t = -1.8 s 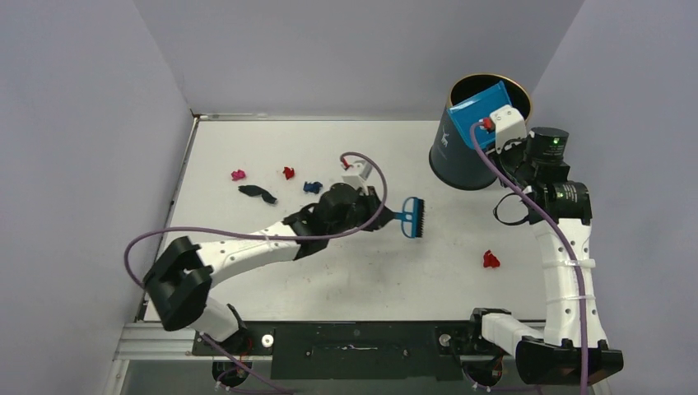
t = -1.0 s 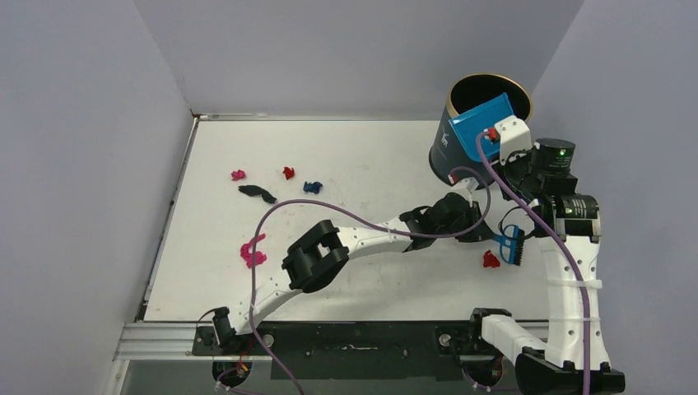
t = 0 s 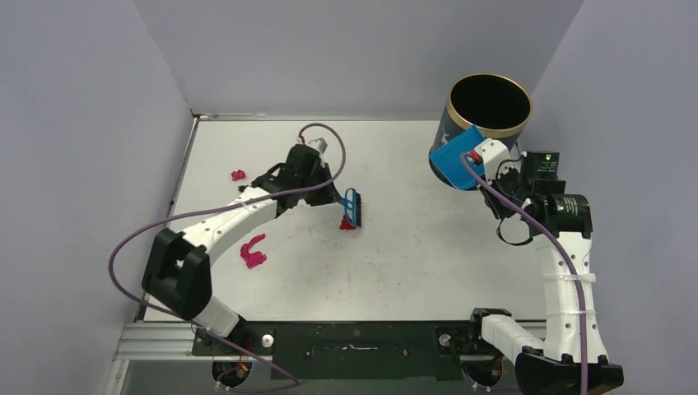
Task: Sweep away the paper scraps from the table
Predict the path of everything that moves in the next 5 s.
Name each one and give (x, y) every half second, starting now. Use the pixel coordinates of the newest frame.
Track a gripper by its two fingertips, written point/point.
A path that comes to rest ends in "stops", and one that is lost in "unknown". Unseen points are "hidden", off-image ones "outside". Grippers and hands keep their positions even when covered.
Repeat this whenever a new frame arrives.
blue hand brush: (349, 206) (311, 197) (294, 197) (328, 209) (353, 213) (347, 199) (307, 183) (323, 198) (331, 206) (341, 191) (363, 204)
blue dustpan: (460, 159) (430, 207) (403, 245) (389, 245) (379, 242) (378, 238) (380, 239) (380, 242) (378, 237) (381, 231) (381, 228)
larger red paper scrap: (347, 224) (342, 222) (340, 221) (349, 225) (367, 233) (388, 243) (390, 244) (389, 247) (387, 242) (390, 237) (391, 234)
dark blue paper scrap: hidden hidden (313, 187) hidden hidden (313, 187) (313, 187) (333, 196) (356, 204) (359, 205) hidden
robot's left gripper: (340, 199)/(340, 199) (293, 160)/(294, 160) (297, 189)/(298, 190) (320, 200)/(321, 200) (362, 211)/(362, 212) (338, 164)/(339, 164) (312, 164)/(313, 164) (327, 188)/(328, 188) (335, 197)/(335, 197) (340, 162)/(341, 162) (368, 189)/(368, 190)
robot's right gripper: (488, 202)/(492, 199) (457, 239)/(460, 235) (440, 266)/(442, 263) (424, 263)/(426, 260) (411, 259)/(413, 256) (415, 253)/(417, 249) (417, 256)/(419, 252) (416, 259)/(418, 255) (413, 254)/(415, 251) (416, 250)/(418, 247) (416, 247)/(418, 244)

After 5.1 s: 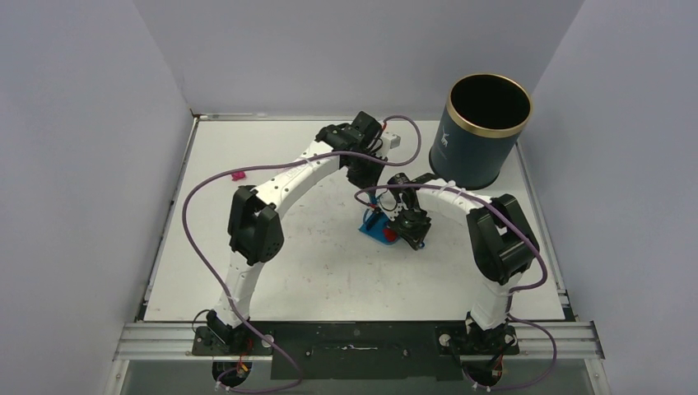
blue hand brush: (371, 212) (329, 173) hidden (296, 177) (352, 212) (339, 210) (310, 200) (282, 190) (325, 200) (355, 205) (340, 201)
blue dustpan: (381, 228) (381, 229) (381, 229) (380, 228) (376, 231) (375, 232) (375, 232) (375, 232) (374, 237) (373, 243) (373, 247)
larger red paper scrap: (390, 234) (390, 236) (390, 237) (389, 235) (385, 237) (384, 237) (384, 238) (384, 239) (383, 243) (383, 248) (383, 251)
small red paper scrap: hidden (288, 172) (288, 172) (303, 177) (366, 215) (377, 222) (376, 224) (375, 225) (376, 230) (376, 236) (376, 240)
black paper scrap: hidden (257, 193) (257, 193) (257, 193) (257, 193) (263, 195) (271, 197) (279, 199) (324, 221) (356, 240) (354, 239)
robot's left gripper: (373, 193)/(373, 194) (329, 158)/(330, 158) (281, 152)/(282, 152) (304, 166)/(305, 166) (364, 201)/(365, 202) (351, 187)/(352, 187) (253, 164)/(254, 164) (281, 175)/(282, 176) (339, 197)/(339, 197) (357, 192)/(358, 192) (324, 191)/(325, 191)

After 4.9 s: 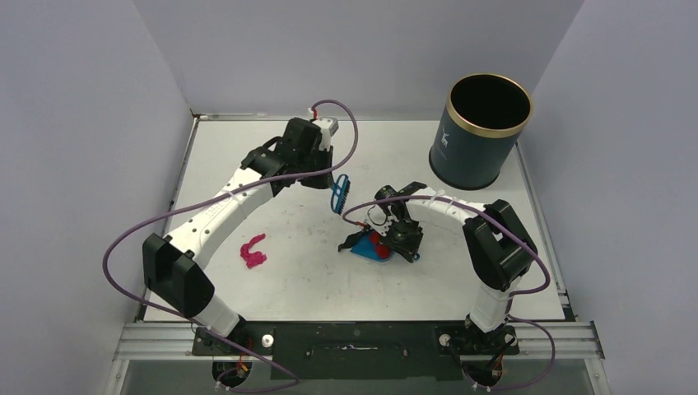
blue hand brush: (339, 192) (344, 229) (355, 230) (334, 220) (307, 211) (296, 220) (293, 225) (295, 227) (298, 229) stops
blue dustpan: (373, 247) (373, 247) (374, 247) (375, 243) (376, 230) (375, 206) (383, 176) (408, 138) (450, 106) (500, 79) (526, 78)
larger red paper scrap: (383, 251) (383, 251) (385, 251) (385, 248) (386, 236) (384, 215) (393, 186) (416, 150) (455, 119) (497, 98) hidden
small red paper scrap: (376, 240) (376, 240) (378, 241) (379, 237) (379, 224) (379, 203) (388, 174) (413, 138) (456, 107) hidden hidden
black paper scrap: (353, 239) (357, 238) (364, 239) (363, 235) (363, 224) (362, 202) (371, 172) (396, 133) (438, 100) (480, 77) hidden
robot's left gripper: (331, 182)/(332, 182) (339, 216)/(339, 216) (355, 213)/(356, 213) (332, 200)/(333, 200) (296, 219)/(297, 219) (283, 221)/(284, 221) (283, 220)/(284, 220) (287, 221)/(287, 221) (289, 223)/(290, 223) stops
robot's right gripper: (411, 261)/(413, 258) (411, 261)/(413, 258) (413, 263)/(414, 260) (413, 261)/(415, 258) (413, 254)/(415, 250) (404, 229)/(406, 225) (414, 210)/(416, 207) (435, 168)/(437, 165) (469, 150)/(473, 147) (517, 127)/(522, 125) (549, 118)/(554, 115)

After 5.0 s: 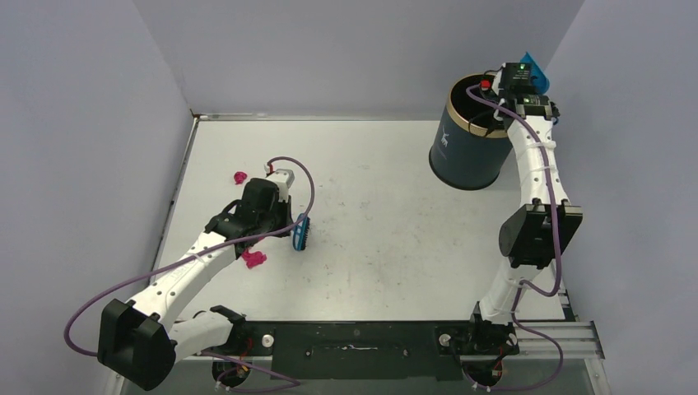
blue hand brush: (300, 230) (300, 231) (300, 231) (301, 231) (291, 213) hidden (236, 248) (266, 250) (295, 251) (322, 246) (328, 230)
blue dustpan: (528, 79) (525, 85) (529, 85) (456, 86) (386, 216) (361, 262) (358, 263) (361, 267) stops
long curled pink paper scrap: (253, 252) (253, 252) (253, 252) (253, 252) (253, 252) (253, 252) (259, 253) (285, 255) (311, 257) (341, 258) (355, 253)
robot's left gripper: (291, 225)/(292, 225) (292, 225)/(292, 225) (292, 225)/(293, 225) (293, 225)/(293, 225) (276, 207)/(277, 207) (238, 218)/(239, 219) (241, 230)/(242, 230) (252, 236)/(253, 237) (285, 237)/(285, 237) (336, 238)/(337, 238) (324, 219)/(325, 219)
robot's right gripper: (549, 120)/(553, 116) (553, 116)/(556, 112) (557, 117)/(559, 113) (499, 119)/(503, 115) (421, 242)/(421, 238) (397, 269)/(397, 264) (393, 272)/(398, 251) (400, 271)/(400, 267) (410, 272)/(410, 267) stops

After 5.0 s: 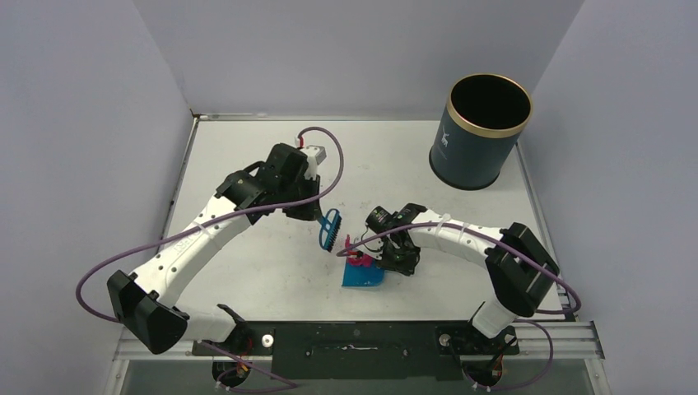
blue hand brush: (328, 228) (280, 217) (249, 176) (237, 155) (261, 177) (309, 195) (371, 229) (359, 194) (347, 191) (336, 193) (331, 195)
blue dustpan: (364, 270) (378, 269) (381, 268) (380, 261) (388, 250) (390, 245) (385, 241) (384, 236) (386, 224) (388, 210) (400, 186)
long curled pink paper scrap: (357, 252) (371, 251) (374, 250) (374, 244) (384, 233) (389, 232) (392, 240) (389, 230) (391, 220) (393, 209) (406, 188)
small pink paper scrap: hidden (240, 177) hidden hidden (268, 181) (318, 201) (384, 243) (374, 232) (374, 223) (375, 212) (387, 190)
robot's left gripper: (320, 216)/(320, 216) (271, 205)/(272, 205) (252, 154)/(253, 155) (239, 150)/(240, 150) (276, 169)/(276, 169) (316, 184)/(317, 184) (367, 211)/(367, 211) (343, 180)/(344, 180) (323, 175)/(324, 175) (321, 181)/(321, 181) (320, 183)/(320, 183)
robot's right gripper: (407, 274)/(408, 270) (423, 274)/(424, 269) (425, 275)/(426, 270) (422, 271)/(423, 267) (433, 262)/(435, 258) (432, 259)/(434, 255) (425, 259)/(427, 255) (425, 253)/(427, 249) (424, 253)/(427, 249) (426, 240)/(429, 236) (431, 226)/(434, 222)

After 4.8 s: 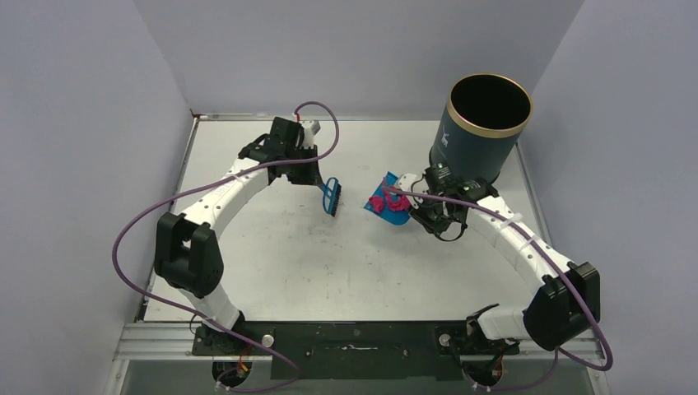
blue dustpan: (390, 200) (416, 163) (442, 127) (474, 95) (511, 79) (518, 82) (522, 84) (523, 79) (495, 89) (441, 170) (395, 259)
long curled pink paper scrap: (397, 201) (421, 167) (446, 133) (475, 104) (501, 83) hidden hidden hidden hidden hidden hidden
small pink paper scrap: (377, 203) (404, 169) (430, 135) (463, 107) (494, 93) hidden hidden hidden hidden hidden hidden
robot's right gripper: (429, 231)/(432, 227) (435, 206)/(439, 203) (453, 177)/(457, 174) (488, 147)/(494, 146) (519, 130)/(525, 128) (544, 128)/(550, 125) (545, 124)/(547, 119) (552, 122)/(555, 117) (534, 117)/(540, 114) (465, 212)/(469, 208) (439, 277)/(440, 273)

